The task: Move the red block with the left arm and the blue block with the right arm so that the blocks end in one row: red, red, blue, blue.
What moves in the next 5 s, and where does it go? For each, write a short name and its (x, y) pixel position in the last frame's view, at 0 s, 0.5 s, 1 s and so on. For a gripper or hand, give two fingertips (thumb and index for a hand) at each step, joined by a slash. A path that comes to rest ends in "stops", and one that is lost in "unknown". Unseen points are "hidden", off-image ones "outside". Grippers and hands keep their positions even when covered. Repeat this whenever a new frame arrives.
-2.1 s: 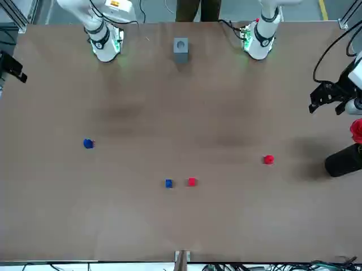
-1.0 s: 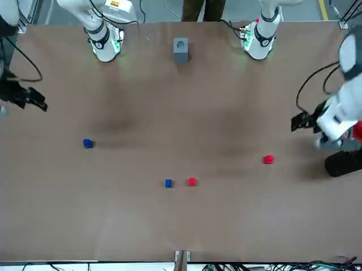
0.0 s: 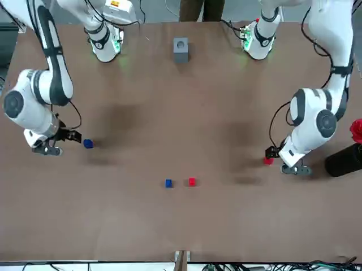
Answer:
blue block: (88, 144) (88, 144) (88, 144) (88, 144) (88, 144) (89, 145) (94, 149) (98, 153) (104, 157) (110, 161) (119, 166)
red block: (269, 160) (269, 160) (269, 160) (269, 160) (267, 161) (261, 164) (253, 169) (245, 174) (237, 179) (231, 182) (223, 182)
left gripper: (81, 142)/(64, 141) (85, 143)/(70, 142) (90, 144)/(75, 143) (91, 144)/(80, 143) (92, 144)/(84, 143) (93, 145)/(85, 144) (97, 149)/(90, 147) (101, 153)/(94, 151) (106, 158)/(99, 155) (113, 162)/(106, 159) (122, 168)/(115, 165)
right gripper: (266, 159)/(282, 159) (266, 159)/(279, 160) (265, 160)/(277, 160) (265, 160)/(274, 160) (264, 160)/(272, 161) (258, 163)/(266, 165) (250, 168)/(258, 170) (241, 173)/(249, 175) (234, 177)/(242, 179) (227, 180)/(235, 182) (219, 181)/(227, 183)

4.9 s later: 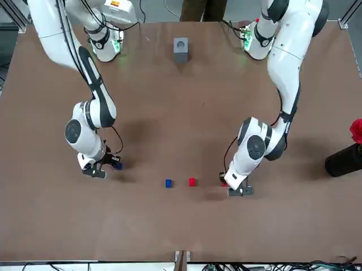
blue block: (118, 165) (125, 170) (131, 174) (137, 176) (142, 178) (145, 180) stops
red block: (225, 182) (215, 183) (212, 182) (212, 182) (213, 183) (214, 185) stops
left gripper: (120, 167)/(114, 164) (127, 172)/(121, 168) (134, 177)/(127, 172) (140, 178)/(133, 174) (145, 181)/(138, 176) (148, 182)/(141, 177) (149, 182)/(141, 178) (150, 182)/(140, 177) (151, 181)/(139, 177) (152, 178)/(135, 173) (103, 143)/(82, 137)
right gripper: (221, 181)/(229, 183) (211, 181)/(219, 183) (208, 181)/(216, 183) (208, 181)/(216, 183) (209, 182)/(216, 184) (209, 183)/(219, 186) (206, 185)/(221, 187) (228, 177)/(248, 179) (268, 142)/(293, 144) (290, 100)/(319, 102) (295, 94)/(322, 96)

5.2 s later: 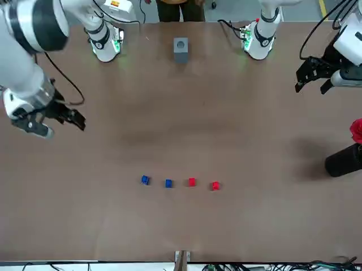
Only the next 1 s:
left gripper: (84, 129)/(61, 123) (51, 105)/(26, 104) (37, 95)/(13, 95)
right gripper: (297, 92)/(323, 94) (305, 103)/(331, 103) (304, 103)/(329, 104)
hand on the left: (150, 2)/(148, 4) (154, 6)/(151, 8) (156, 7)/(154, 10)
hand on the right: (196, 3)/(199, 6) (192, 6)/(194, 9) (186, 5)/(188, 8)

